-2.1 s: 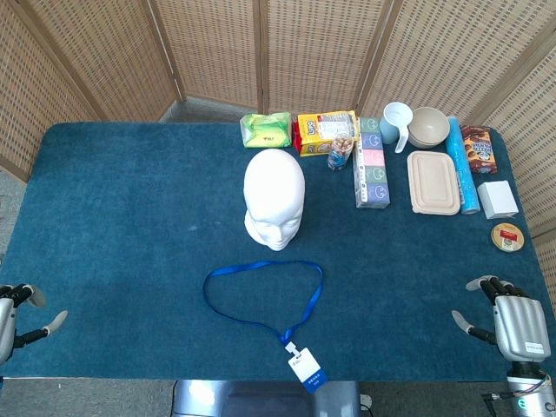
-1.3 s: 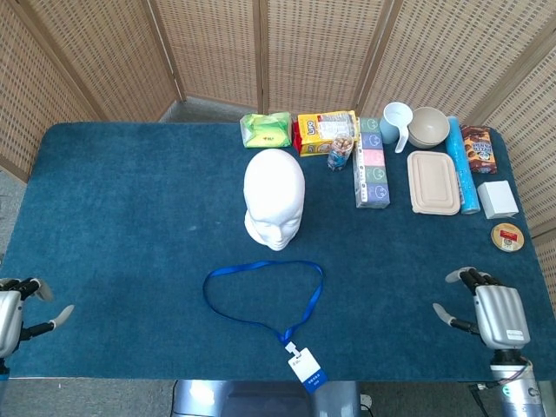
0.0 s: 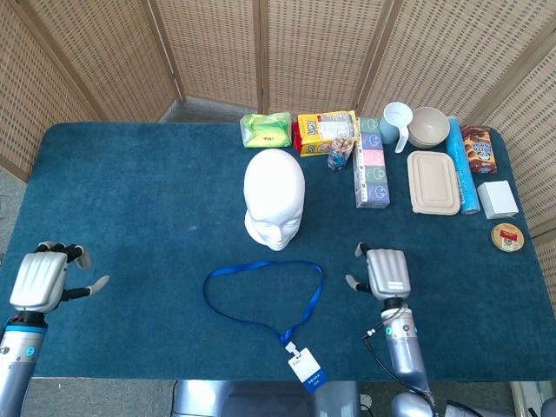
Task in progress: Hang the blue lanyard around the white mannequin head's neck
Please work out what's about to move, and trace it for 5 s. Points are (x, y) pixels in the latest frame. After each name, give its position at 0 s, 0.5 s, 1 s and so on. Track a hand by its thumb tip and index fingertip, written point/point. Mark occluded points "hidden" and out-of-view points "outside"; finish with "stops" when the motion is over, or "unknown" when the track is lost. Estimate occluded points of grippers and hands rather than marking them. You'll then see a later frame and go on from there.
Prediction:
left robot hand: (109, 276)/(89, 268) (110, 275)/(90, 265) (108, 276)/(89, 266) (107, 276)/(88, 266) (107, 275)/(88, 266) (107, 275)/(88, 266) (108, 276)/(89, 267) (107, 276)/(89, 267) (120, 276)/(102, 266) (151, 275)/(136, 263) (191, 280)/(179, 270)
right robot hand: (347, 275)/(357, 255) (330, 281)/(340, 262) (320, 282)/(330, 263) (316, 279)/(326, 263) (316, 276)/(326, 263) (316, 274)/(325, 264) (322, 272)/(329, 267) (322, 271)/(327, 267) (319, 272)/(323, 268) (314, 273)/(317, 268) (313, 278)/(316, 272)

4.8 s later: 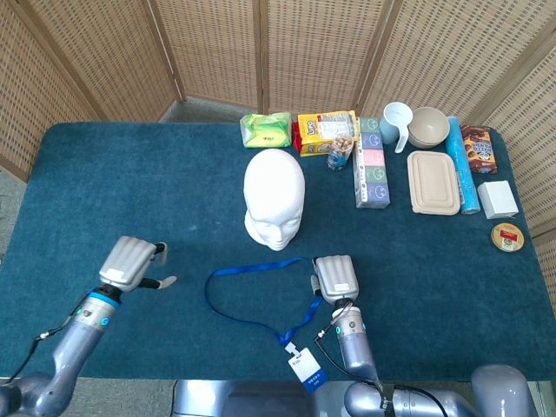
left robot hand: (175, 277)/(162, 264) (215, 285)/(204, 280) (219, 283)/(208, 279) (218, 281)/(207, 278) (216, 281)/(205, 277) (214, 279)/(202, 276) (214, 279)/(202, 277) (214, 278)/(202, 277) (214, 277)/(201, 278) (214, 276)/(201, 277) (212, 271)/(200, 275)

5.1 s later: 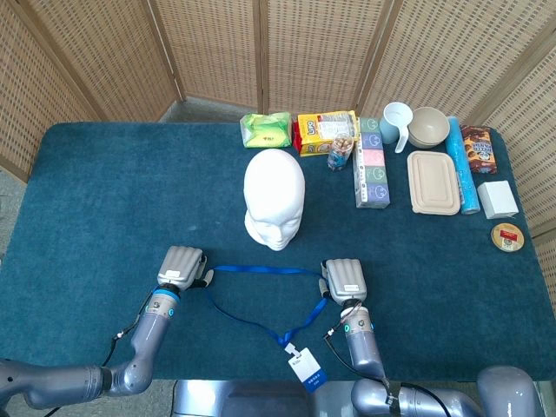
blue lanyard with badge: (277, 321) (276, 318) (270, 305) (266, 280) (265, 261) (259, 234) (259, 212) (262, 193) (268, 184) (269, 181) (274, 182)
left robot hand: (212, 270)/(200, 275) (210, 265)/(199, 269) (199, 252)/(188, 258) (190, 240)/(178, 248) (202, 221)/(187, 230) (211, 196)/(196, 206) (212, 173)/(196, 186) (210, 149)/(196, 162) (209, 141)/(196, 153) (203, 140)/(191, 152) (204, 147)/(193, 159)
right robot hand: (321, 279)/(324, 276) (321, 278)/(325, 275) (322, 273)/(326, 270) (329, 262)/(332, 259) (319, 248)/(322, 244) (302, 222)/(306, 217) (297, 195)/(301, 190) (301, 162)/(305, 158) (316, 145)/(321, 141) (324, 141)/(328, 138) (333, 141)/(338, 138)

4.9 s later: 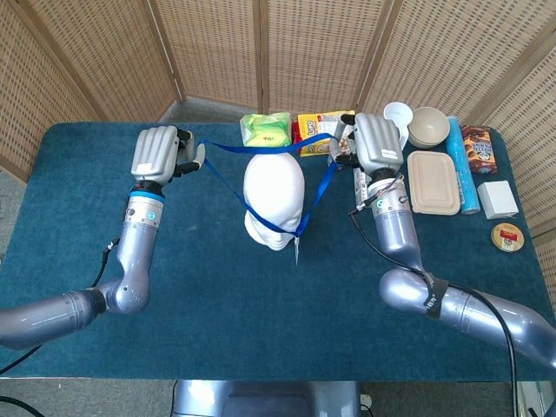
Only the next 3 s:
blue lanyard with badge: (273, 181) (279, 189) (317, 214) stops
left robot hand: (202, 145)/(191, 157) (210, 155)/(198, 168) (222, 178)/(212, 153) (204, 182)/(192, 149) (155, 214)/(142, 180) (102, 260)/(87, 228) (72, 298)/(55, 273)
right robot hand: (333, 140)/(337, 136) (336, 147)/(341, 143) (334, 160)/(334, 150) (317, 168)/(322, 143) (350, 165)/(356, 147) (387, 202)/(393, 190) (425, 249)/(433, 242)

